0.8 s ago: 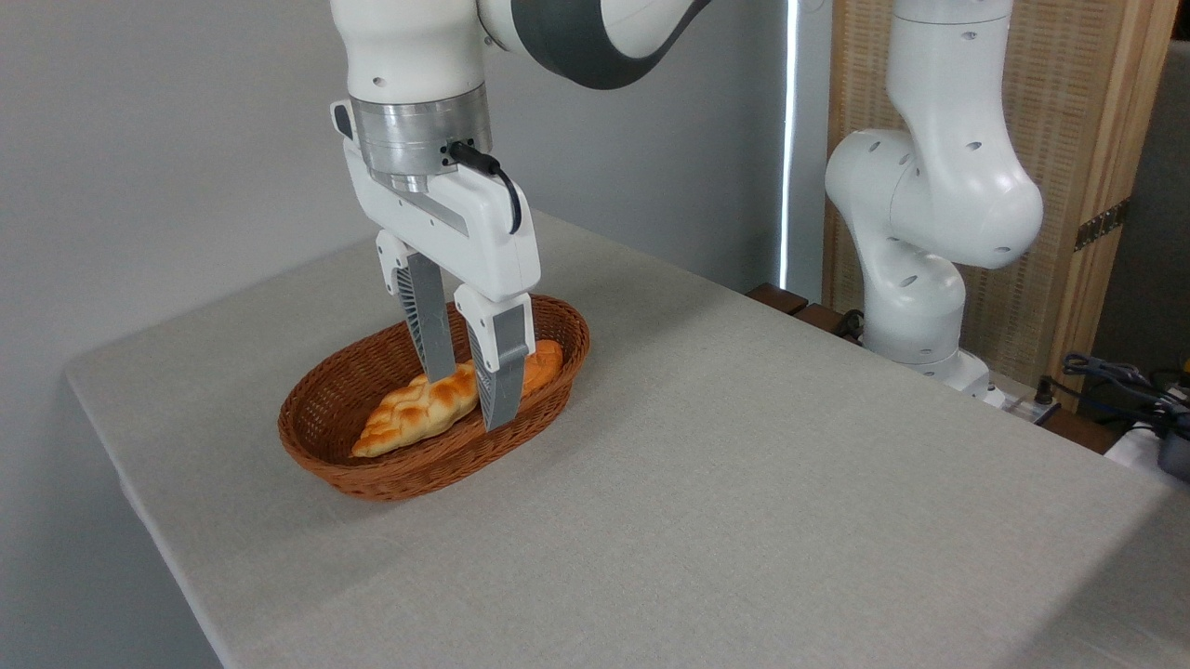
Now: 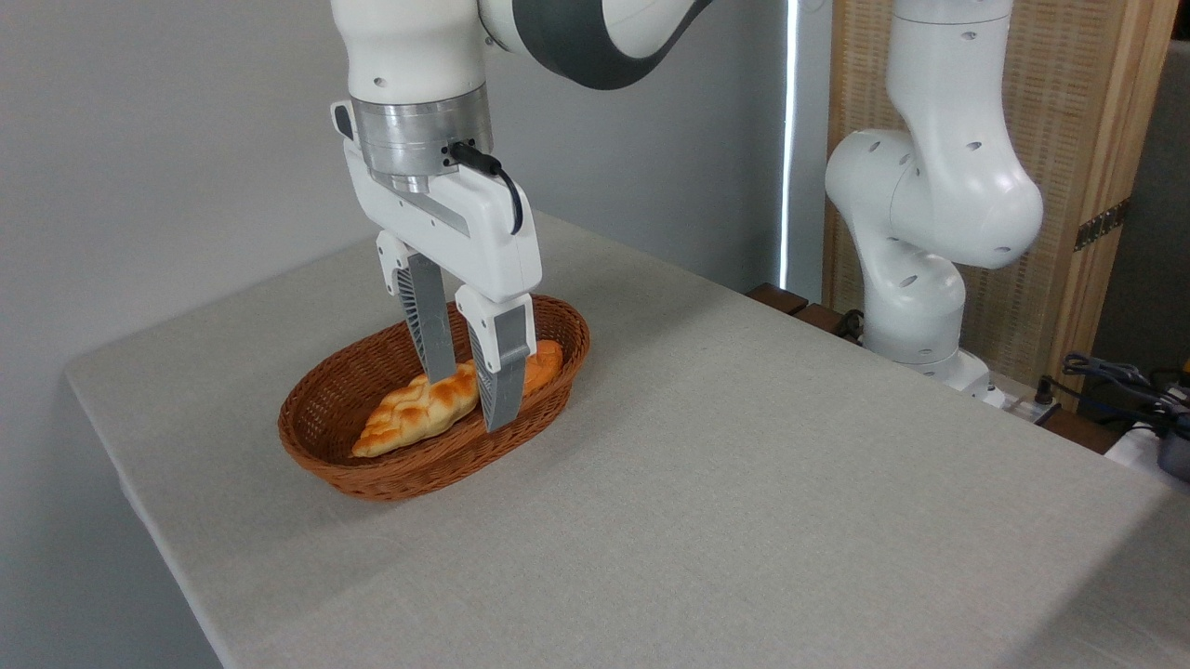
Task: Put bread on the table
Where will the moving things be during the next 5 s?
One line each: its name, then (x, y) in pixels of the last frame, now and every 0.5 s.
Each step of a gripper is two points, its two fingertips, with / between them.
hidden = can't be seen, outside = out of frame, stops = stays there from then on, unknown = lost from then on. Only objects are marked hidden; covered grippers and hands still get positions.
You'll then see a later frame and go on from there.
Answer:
orange muffin-shaped bread: (524, 377) (524, 377) (524, 377) (524, 377) (524, 377) (524, 377) (523, 377) (508, 366) (470, 336) (537, 405) (597, 513)
robot gripper: (496, 429)/(441, 379) (496, 429)/(441, 379) (501, 414)/(458, 368) (509, 390)/(487, 351) (517, 374)/(514, 340) (526, 392)/(530, 354) (527, 391)/(527, 357) (513, 379)/(513, 349) (476, 349)/(482, 325) (554, 418)/(534, 394) (595, 492)/(560, 450)

